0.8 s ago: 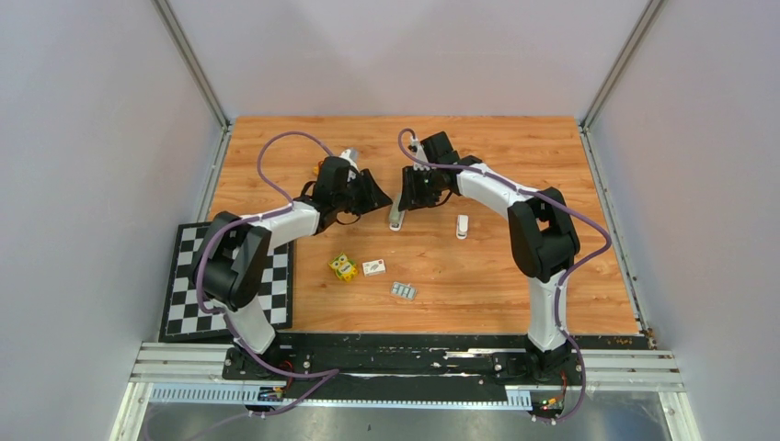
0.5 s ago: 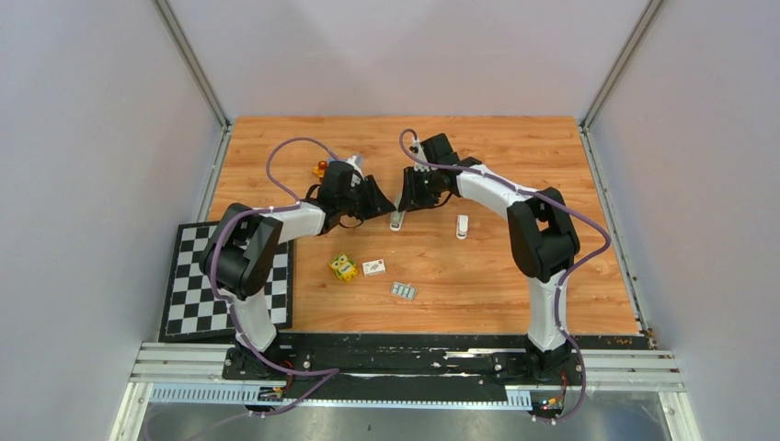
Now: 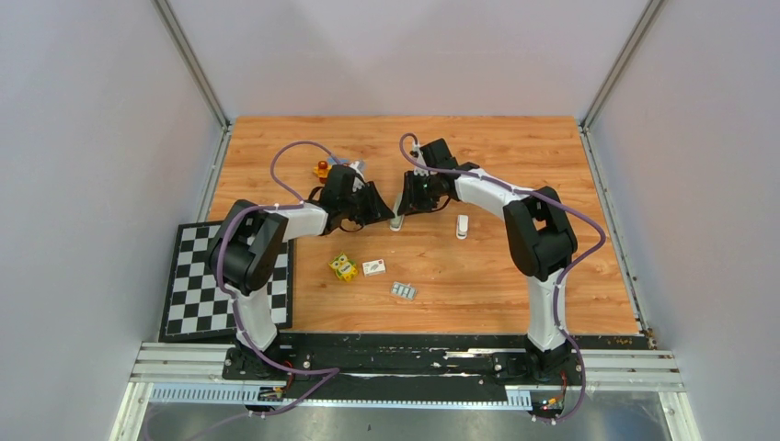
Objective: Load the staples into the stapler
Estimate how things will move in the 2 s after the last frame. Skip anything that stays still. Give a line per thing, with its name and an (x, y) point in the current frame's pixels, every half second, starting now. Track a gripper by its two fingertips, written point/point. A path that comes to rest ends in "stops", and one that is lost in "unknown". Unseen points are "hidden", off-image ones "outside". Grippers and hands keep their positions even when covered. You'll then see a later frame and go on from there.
robot's left gripper: (387, 218)/(393, 215) (386, 215)/(394, 212) (368, 182)/(385, 181) (342, 199)/(369, 202) (338, 217)/(365, 222)
robot's right gripper: (399, 214)/(404, 214) (400, 212)/(408, 212) (429, 200)/(461, 195) (470, 221)/(507, 220) (479, 227)/(515, 227)

